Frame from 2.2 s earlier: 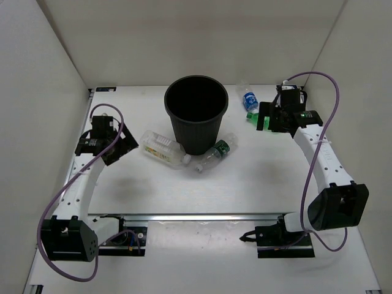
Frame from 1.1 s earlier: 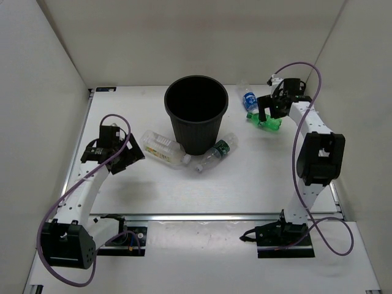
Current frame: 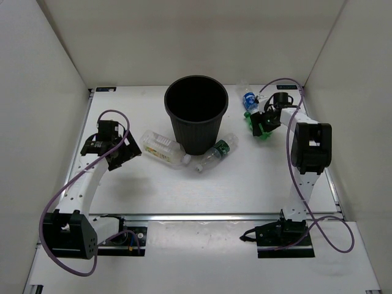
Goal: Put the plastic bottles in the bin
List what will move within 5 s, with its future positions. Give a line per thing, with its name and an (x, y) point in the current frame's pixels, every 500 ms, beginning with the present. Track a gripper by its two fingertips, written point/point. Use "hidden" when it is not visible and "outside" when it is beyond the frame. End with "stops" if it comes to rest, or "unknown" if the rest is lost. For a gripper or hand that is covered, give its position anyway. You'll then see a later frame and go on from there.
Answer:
green plastic bottle: (257, 125) (250, 102) (224, 77) (194, 111) hidden hidden hidden hidden hidden hidden hidden
large clear bottle with yellow label: (164, 149) (164, 149) (164, 149) (164, 149) (164, 149) (164, 149) (165, 149) (160, 154) (141, 115) (138, 79) (170, 75)
robot's left gripper: (121, 164)/(139, 154) (121, 163)/(139, 153) (127, 155)/(144, 143) (130, 152)/(146, 140) (139, 148)/(153, 135) (144, 142)/(157, 130) (146, 142)/(161, 131) (141, 146)/(155, 135) (106, 112)/(122, 96) (103, 71)/(124, 54) (149, 60)/(172, 49)
robot's right gripper: (254, 134)/(265, 129) (252, 126)/(263, 121) (222, 87)/(234, 78) (199, 98)/(216, 84) (233, 90)/(255, 82) (268, 94)/(295, 91) (273, 101)/(300, 100) (277, 103)/(305, 103) (279, 103)/(308, 102) (275, 103)/(304, 101) (278, 108)/(307, 107)

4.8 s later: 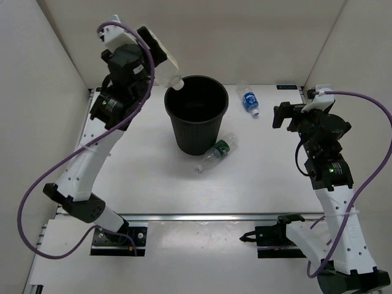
large clear bottle with yellow label: (160, 62) (189, 101) (189, 116) (190, 115) (191, 114) (191, 114) (191, 114) (191, 114) (191, 114) hidden hidden
clear bottle with green label: (217, 152) (217, 152) (217, 152) (217, 152) (217, 152) (217, 152) (217, 152) (219, 151) (232, 141) (215, 65) (207, 75)
robot's left gripper: (132, 55)/(155, 41) (166, 75)/(190, 68) (169, 85)/(193, 85) (172, 148)/(192, 153) (192, 159)/(209, 168) (188, 165)/(204, 175) (196, 160)/(211, 169) (202, 165)/(208, 169) (215, 159)/(221, 164) (197, 91)/(207, 95) (193, 99)/(201, 101)
robot's right gripper: (276, 106)/(306, 104) (279, 110)/(307, 109) (274, 112)/(301, 111) (271, 117)/(296, 117) (267, 128)/(289, 131) (269, 130)/(291, 133) (270, 130)/(292, 132) (283, 128)/(307, 132) (298, 136)/(323, 146) (275, 127)/(299, 131) (266, 98)/(288, 99)

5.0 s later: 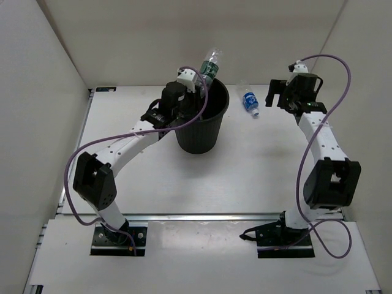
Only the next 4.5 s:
clear bottle with green label: (207, 74) (209, 98) (212, 108) stops
clear bottle with blue label: (249, 99) (249, 99) (249, 99) (248, 98) (248, 80) (241, 48) (186, 80) (189, 109) (192, 110) (192, 110)
robot's left gripper: (194, 98)/(202, 101) (185, 94)/(205, 99) (109, 85)/(130, 74) (113, 98)/(132, 87) (113, 101)/(133, 90) (128, 122)/(146, 113) (126, 125)/(145, 116) (127, 129)/(146, 120) (130, 136)/(148, 127) (126, 155)/(145, 147)
robot's right gripper: (267, 99)/(289, 100) (263, 97)/(283, 98) (254, 87)/(272, 87) (236, 102)/(251, 100) (239, 93)/(249, 92) (226, 41)/(236, 36) (181, 83)/(188, 82) (179, 87)/(191, 83) (248, 100)/(267, 104) (272, 147)/(295, 154)

